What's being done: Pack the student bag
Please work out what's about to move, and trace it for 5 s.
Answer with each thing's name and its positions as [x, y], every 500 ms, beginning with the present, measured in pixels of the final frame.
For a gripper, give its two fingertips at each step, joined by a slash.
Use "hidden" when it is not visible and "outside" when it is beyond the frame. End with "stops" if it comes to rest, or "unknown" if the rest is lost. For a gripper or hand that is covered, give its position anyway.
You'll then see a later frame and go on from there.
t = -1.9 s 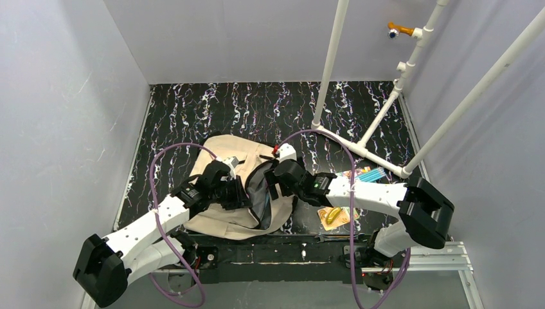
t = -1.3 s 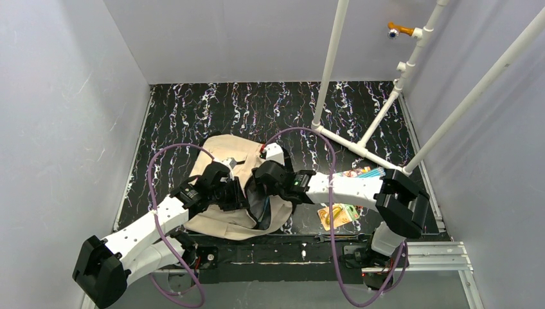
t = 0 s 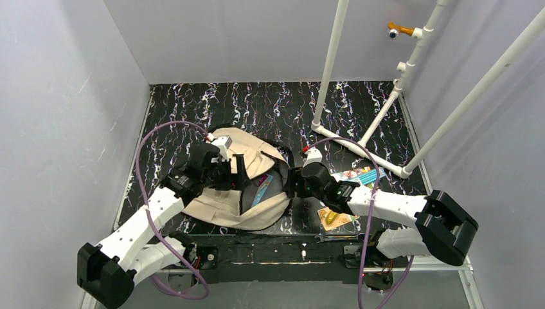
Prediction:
robot's left gripper: [232, 180]/[250, 183] [267, 180]/[278, 181] [255, 182]/[272, 184] [223, 179]/[245, 178] [233, 181]/[254, 179] [243, 170]/[260, 164] [237, 185]/[253, 179] [234, 188]/[249, 182] [235, 186]/[251, 179] [239, 178]/[255, 172] [236, 180]/[253, 174]
robot's right gripper: [285, 187]/[302, 184] [286, 180]/[305, 176] [268, 150]/[286, 140] [260, 165]/[267, 151] [269, 156]/[270, 155] [268, 150]/[272, 145] [267, 166]/[271, 157] [270, 155]/[271, 152] [272, 138]/[272, 138] [268, 153]/[277, 145] [271, 155]/[276, 144]

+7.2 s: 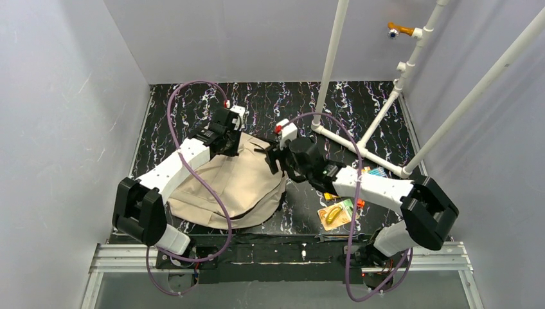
robot's left gripper: [234, 149]/[234, 149] [234, 150]/[234, 150] [235, 150]/[236, 150] [235, 150]/[236, 150] [236, 150]/[236, 150] [235, 150]/[235, 150] [231, 152]/[231, 152] [236, 139]/[251, 148] [257, 133]/[261, 146] [263, 149]/[264, 160] [263, 156]/[263, 156]
robot's right gripper: [265, 159]/[282, 148] [263, 157]/[269, 147] [260, 162]/[261, 147] [257, 162]/[256, 150] [259, 161]/[258, 154] [261, 155]/[261, 155] [272, 168]/[272, 168] [265, 160]/[265, 160] stops

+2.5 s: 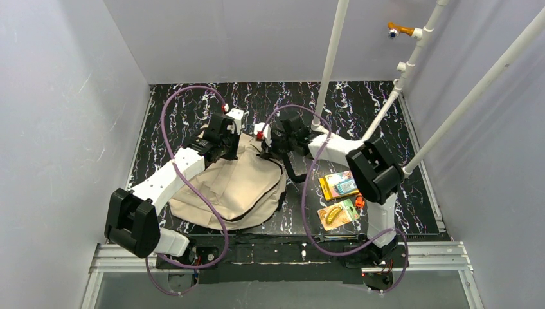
robot's left gripper: [235, 150]/[235, 151] [231, 152]/[231, 152] [236, 140]/[251, 148] [257, 133]/[261, 146] [263, 149]/[264, 159] [262, 156]/[262, 156] [252, 136]/[252, 136] [240, 124]/[246, 128] [238, 136]/[256, 138] [267, 162]/[271, 163] [264, 153]/[264, 153]
robot's right gripper: [260, 155]/[260, 155] [272, 168]/[272, 168] [265, 160]/[265, 160] [262, 159]/[262, 159] [263, 159]/[263, 159] [263, 160]/[263, 160] [267, 170]/[267, 170] [267, 176]/[267, 176] [262, 182]/[262, 182] [263, 182]/[263, 182] [250, 185]/[250, 185]

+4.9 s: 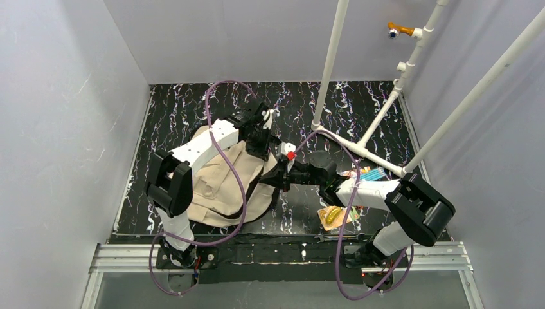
robot's left gripper: [267, 157]/[267, 157] [255, 141]/[255, 141] [251, 130]/[251, 130] [240, 148]/[256, 152] [259, 164]/[260, 165] [257, 136]/[257, 136] [252, 137]/[252, 137] [258, 140]/[258, 140] [260, 143]/[260, 143] [261, 146]/[261, 146] [238, 155]/[251, 158]
robot's right gripper: [258, 181]/[258, 181] [242, 203]/[242, 203] [247, 199]/[247, 199] [250, 202]/[250, 202] [251, 203]/[251, 203] [238, 185]/[238, 185] [241, 191]/[241, 191] [252, 207]/[261, 183] [251, 181]/[267, 170] [246, 175]/[261, 170] [255, 175]/[256, 175]

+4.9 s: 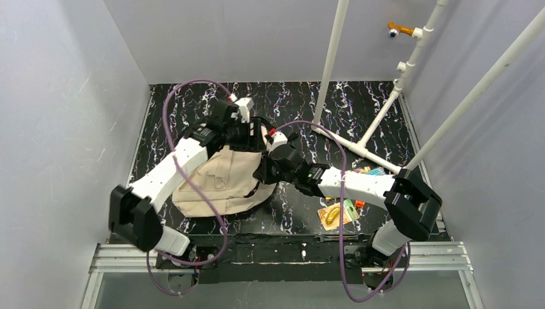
robot's left gripper: [251, 145]/[264, 148] [246, 185]/[249, 186] [248, 189]/[253, 191] [249, 192]/[254, 194] [244, 193]/[257, 198] [241, 198]/[255, 201] [250, 196]/[254, 197] [251, 197]/[251, 197] [242, 199]/[242, 199] [229, 203]/[230, 203] [198, 197]/[220, 185]
robot's right gripper: [254, 174]/[255, 174] [253, 175]/[255, 175] [253, 175]/[254, 175] [253, 175]/[254, 175] [253, 174]/[254, 174] [253, 175]/[255, 175] [253, 175]/[255, 175] [253, 175]/[254, 175] [261, 169]/[262, 169] [264, 167]/[265, 167] [262, 197]/[266, 194]

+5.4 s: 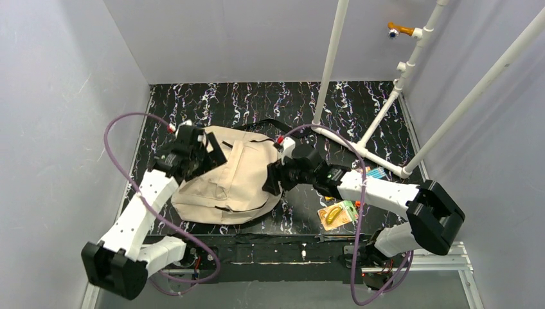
beige backpack: [227, 176] [228, 176] [229, 177] [229, 177] [231, 178] [231, 174] [231, 170] [230, 166] [229, 161] [229, 157] [228, 152]
robot's left gripper: [200, 170]/[223, 160] [220, 145]/[229, 140] [232, 141]/[232, 141] [225, 153]/[225, 153] [219, 162]/[219, 162] [216, 192]/[216, 192] [213, 201]/[213, 201] [210, 203]/[220, 190] [214, 197]/[220, 187] [201, 170]/[211, 159] [194, 171]/[210, 164]
robot's right gripper: [263, 187]/[277, 178] [259, 158]/[279, 152] [260, 160]/[274, 156] [267, 158]/[268, 157] [267, 157]/[268, 157] [269, 157]/[269, 157] [268, 158]/[268, 158] [261, 156]/[274, 153] [254, 161]/[265, 158] [259, 160]/[279, 154] [332, 152]/[356, 160]

